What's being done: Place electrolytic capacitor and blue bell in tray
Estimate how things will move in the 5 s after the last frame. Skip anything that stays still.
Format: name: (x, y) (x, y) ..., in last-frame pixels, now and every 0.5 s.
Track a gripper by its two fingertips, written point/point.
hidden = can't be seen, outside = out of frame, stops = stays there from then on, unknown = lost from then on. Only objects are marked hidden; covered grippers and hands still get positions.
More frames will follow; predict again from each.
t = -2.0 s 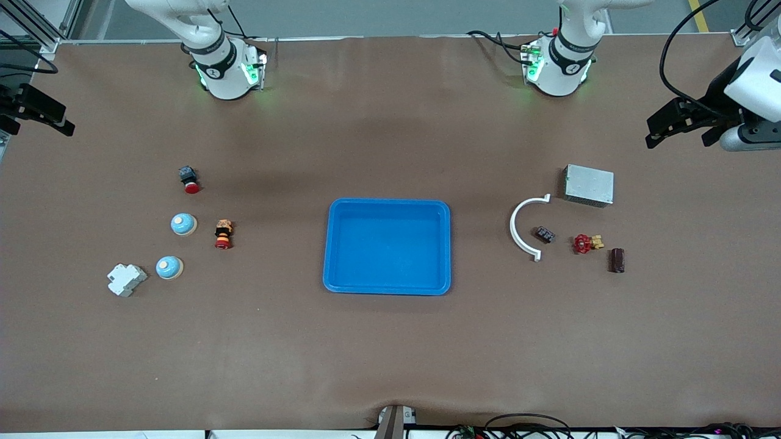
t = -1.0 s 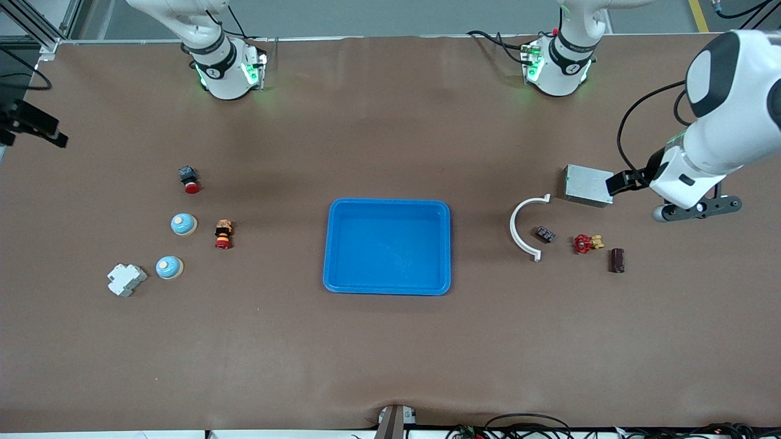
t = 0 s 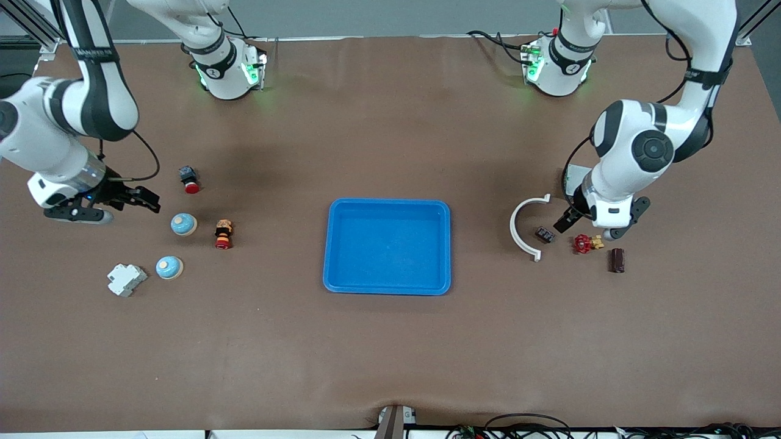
blue bell: (170, 267) (170, 267) (170, 267) (170, 267) (170, 267) (174, 264) (203, 244) (284, 221) (332, 213) (361, 218) (368, 225)
small black electrolytic capacitor: (545, 234) (545, 234) (545, 234) (548, 240) (540, 243) (478, 234) (433, 227) stops
robot's left gripper: (559, 227)/(579, 205) (545, 240)/(559, 220) (540, 239)/(548, 228) (544, 248)/(549, 240) (535, 250)/(541, 240) (472, 238)/(477, 228) (425, 229)/(429, 219) (424, 230)/(429, 220) (430, 245)/(441, 216) (491, 256)/(502, 224) (554, 259)/(572, 230)
robot's right gripper: (123, 207)/(156, 210) (139, 233)/(171, 236) (144, 253)/(175, 256) (148, 262)/(179, 265) (155, 267)/(176, 268) (159, 266)/(179, 267) (182, 242)/(203, 247) (273, 213)/(293, 223) (327, 198)/(344, 210) (356, 209)/(371, 222) (359, 216)/(374, 229)

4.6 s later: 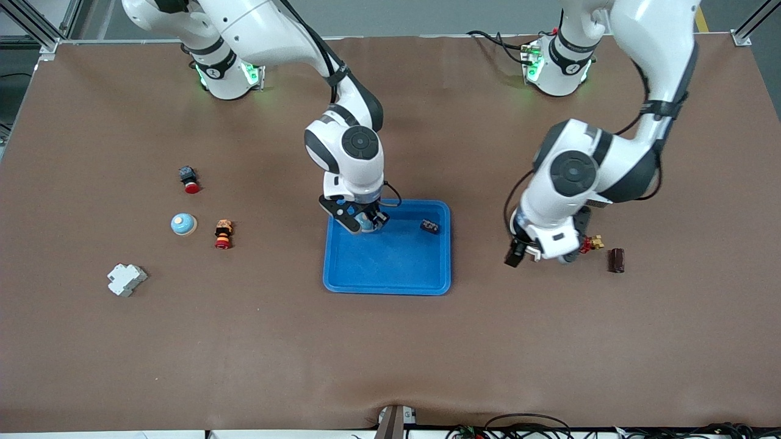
dark brown electrolytic capacitor: (617, 260) hidden (617, 260) (617, 260) (619, 260) (608, 259) (576, 253) (544, 248) (505, 249) (466, 251) (455, 252)
robot's left gripper: (510, 259)/(523, 226) (568, 259)/(587, 231) (604, 261)/(631, 242) (614, 264)/(637, 255) (617, 262)/(630, 258) (618, 264)/(628, 261) (593, 256)/(603, 253) (543, 251)/(553, 246) (498, 252)/(508, 246) (470, 252)/(479, 245) (459, 250)/(467, 244)
robot's right gripper: (358, 212)/(374, 226) (358, 216)/(373, 230) (359, 218)/(374, 232) (360, 220)/(374, 234) (362, 223)/(376, 236) (351, 220)/(373, 241) (272, 238)/(306, 256) (186, 252)/(224, 262) (138, 239)/(173, 244) (133, 229)/(165, 232) (145, 224)/(176, 226)

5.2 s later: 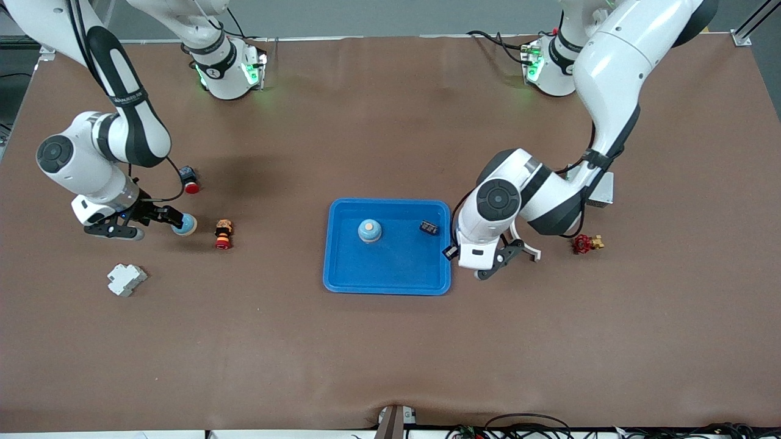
blue bell: (183, 224) (183, 224) (183, 224) (183, 224) (183, 224) (187, 223) (212, 225) (272, 233) (312, 247) (347, 262) (358, 263)
dark brown electrolytic capacitor: (450, 252) (435, 255) (425, 262) stops
robot's left gripper: (457, 251)/(465, 244) (441, 255)/(448, 248) (421, 262)/(427, 254) (416, 275)/(432, 254) (435, 288)/(455, 261) (486, 288)/(514, 262) (545, 276)/(580, 253) (582, 266)/(622, 245) (615, 223)/(662, 208) (676, 159)/(729, 154) (669, 132)/(721, 129)
robot's right gripper: (148, 223)/(179, 226) (162, 225)/(192, 228) (165, 226)/(194, 228) (166, 224)/(195, 226) (173, 223)/(193, 225) (171, 221)/(190, 223) (198, 220)/(219, 227) (263, 223)/(282, 234) (320, 242)/(338, 256) (338, 253)/(353, 268) (352, 254)/(367, 269)

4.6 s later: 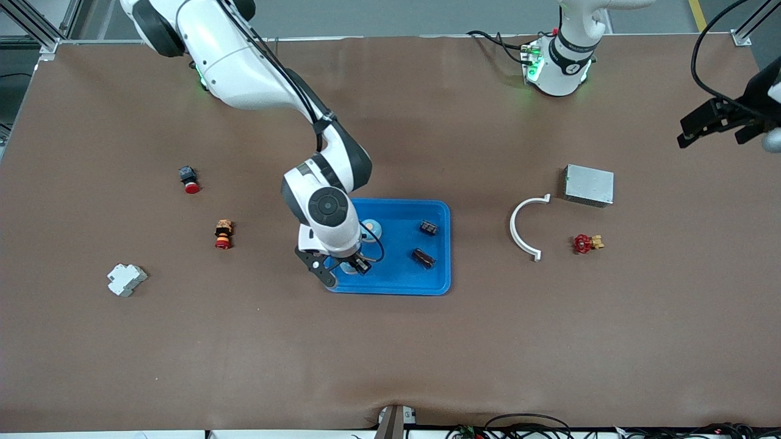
robot's left gripper: (681, 144)/(734, 140) (670, 129)/(723, 126) (669, 130)/(722, 128) (663, 129)/(716, 129) (647, 129)/(700, 128) (645, 129)/(698, 128) (650, 131)/(702, 130) (650, 136)/(702, 134) (650, 136)/(702, 135) (646, 135)/(698, 134) (643, 135)/(695, 134)
robot's right gripper: (344, 253)/(359, 268) (353, 254)/(368, 269) (356, 255)/(369, 270) (356, 255)/(369, 271) (355, 253)/(375, 277) (311, 264)/(338, 285) (232, 289)/(268, 299) (148, 285)/(189, 287) (74, 254)/(120, 253) (32, 209)/(82, 210) (12, 180)/(65, 182)

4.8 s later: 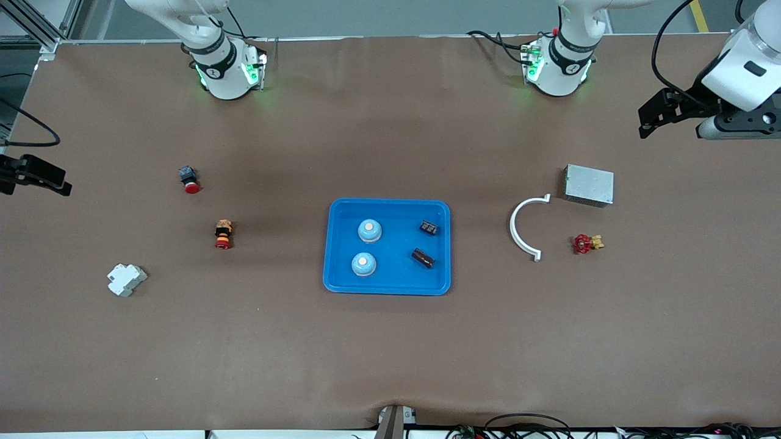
robot's right gripper: (16, 190)/(68, 191) outside/(49, 172) outside/(49, 157) outside/(49, 149) (5, 144)/(56, 147) outside/(48, 150) outside/(47, 150) outside/(46, 152) outside/(46, 153) outside/(45, 154) outside/(50, 158)

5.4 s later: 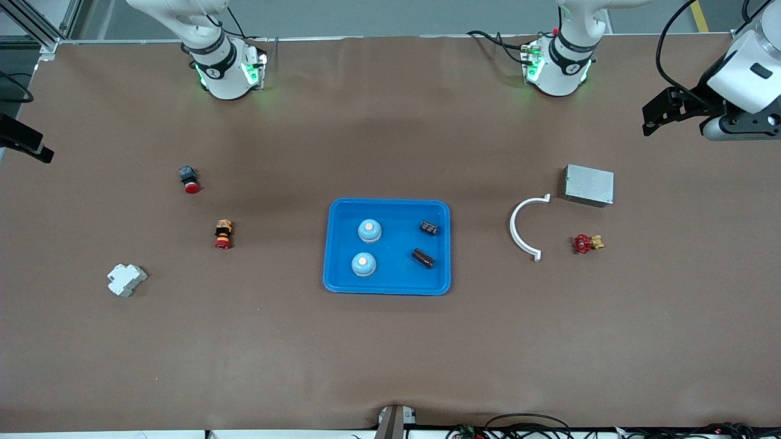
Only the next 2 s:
robot's right gripper: outside/(50, 158) outside/(51, 159) (9, 164)/(58, 167) stops

